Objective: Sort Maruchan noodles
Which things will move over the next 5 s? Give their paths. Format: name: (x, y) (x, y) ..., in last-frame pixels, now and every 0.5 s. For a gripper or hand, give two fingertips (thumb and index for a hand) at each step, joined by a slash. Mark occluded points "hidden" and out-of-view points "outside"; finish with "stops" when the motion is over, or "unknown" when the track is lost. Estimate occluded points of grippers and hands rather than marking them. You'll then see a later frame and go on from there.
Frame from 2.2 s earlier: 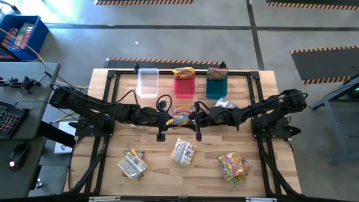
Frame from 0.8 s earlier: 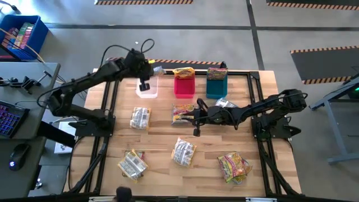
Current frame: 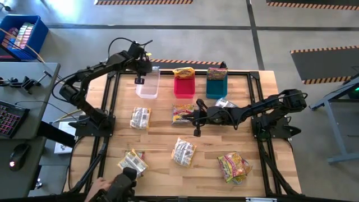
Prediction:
human hand: (109, 187)/(114, 181) (105, 186)/(111, 180) (108, 186)/(115, 180) (113, 186)/(121, 179) (115, 186)/(123, 177) (118, 183)/(126, 172) (120, 183)/(127, 172) (124, 182)/(127, 172) (130, 179)/(128, 173) stops
robot's left gripper: (149, 70)/(149, 72) (148, 69)/(148, 71) (147, 70)/(147, 72) (150, 72)/(150, 74) (153, 70)/(153, 72) (154, 67)/(154, 71) stops

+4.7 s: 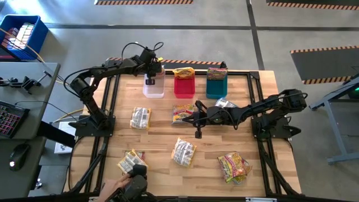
human hand: (129, 181)/(130, 175) (131, 180)/(128, 175) (131, 181)/(127, 176) (125, 184)/(127, 177) (126, 183)/(128, 177) (127, 183)/(128, 176) (128, 183)/(128, 178) (127, 188)/(128, 182) (127, 193)/(126, 186) (126, 194)/(125, 187) (124, 190)/(124, 183)
robot's left gripper: (156, 69)/(156, 71) (155, 66)/(155, 70) (155, 66)/(156, 68) (155, 67)/(155, 67) (156, 69)/(156, 69) (156, 68)/(156, 70) (156, 66)/(157, 68) (158, 67)/(158, 69) (156, 81)/(156, 82) (154, 69)/(154, 69) (152, 66)/(152, 66)

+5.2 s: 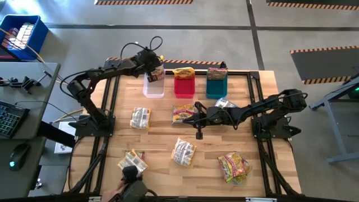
human hand: (123, 189)/(124, 181) (121, 197)/(125, 190) outside outside outside outside outside outside outside outside outside
robot's left gripper: (152, 64)/(152, 64) (159, 73)/(159, 73) (164, 67)/(164, 67) (164, 85)/(164, 85) (164, 107)/(164, 107) (159, 126)/(159, 126) (148, 142)/(148, 142) (141, 156)/(142, 159) (139, 164)/(142, 171) (136, 165)/(140, 172) (140, 164)/(142, 167)
robot's right gripper: (183, 122)/(183, 122) (183, 122)/(183, 122) (183, 121)/(183, 121) (176, 122)/(176, 122) (176, 127)/(176, 127) stops

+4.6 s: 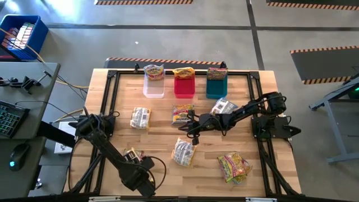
yellow noodle packet: (132, 164) (131, 163) (131, 162) (131, 161) (127, 159) (124, 157) (123, 157) (122, 157) (120, 156) (124, 155) (142, 154)
red-brown noodle packet: (134, 164) (133, 163) (132, 163) (130, 162) (128, 160) (125, 159) (124, 159) (124, 159) (123, 158) stops
robot's left gripper: (136, 165)/(140, 171) (142, 163)/(142, 165) (138, 164)/(138, 165) (135, 163)/(137, 169) (129, 161)/(130, 165) (132, 160)/(132, 160) (126, 163)/(127, 167) (122, 164)/(124, 171) (117, 164)/(119, 171) (122, 165)/(122, 166) (147, 158)/(147, 158)

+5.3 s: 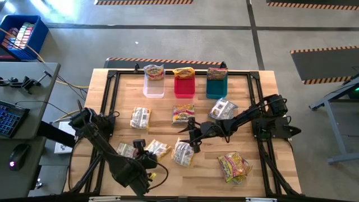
yellow noodle packet: (155, 151) (164, 145) (167, 141) (171, 137) (175, 132) (177, 126) (176, 126) (175, 129) (178, 123) (179, 120) (180, 119)
robot's left gripper: (153, 152)/(153, 152) (160, 144)/(160, 144) (164, 135)/(164, 135) (174, 131)/(174, 131) (176, 127)/(176, 127) (173, 124)/(173, 124) (170, 122)/(170, 122) (170, 122)/(170, 122) (171, 119)/(171, 119) stops
robot's right gripper: (179, 140)/(178, 133) (180, 140)/(179, 132) (181, 139)/(180, 132) (184, 136)/(183, 129) (182, 137)/(181, 130) (182, 135)/(181, 126) (181, 139)/(180, 128) (179, 139)/(178, 129) (175, 131)/(176, 120) (174, 127)/(175, 118) (175, 125)/(175, 120)

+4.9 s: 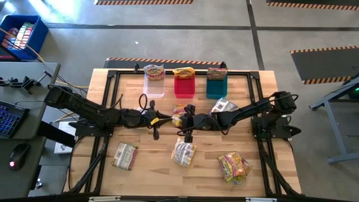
yellow noodle packet: (180, 120) (181, 118) (185, 115) (197, 111) (194, 114) (192, 114) (190, 115) (189, 114) (180, 110) (178, 108) (177, 107)
robot's left gripper: (172, 118)/(173, 119) (170, 119)/(171, 124) (171, 121)/(172, 126) (177, 113)/(178, 118) (182, 114)/(182, 124) (182, 110)/(183, 120) (183, 115)/(183, 123) (183, 117)/(183, 121) (174, 112)/(174, 115) stops
robot's right gripper: (174, 125)/(175, 120) (180, 121)/(181, 116) (188, 116)/(189, 111) (197, 116)/(197, 110) (196, 117)/(196, 112) (196, 118)/(195, 113) (191, 119)/(191, 114) (190, 118)/(189, 110) (196, 113)/(198, 103) (187, 112)/(188, 102) (177, 113)/(176, 103)

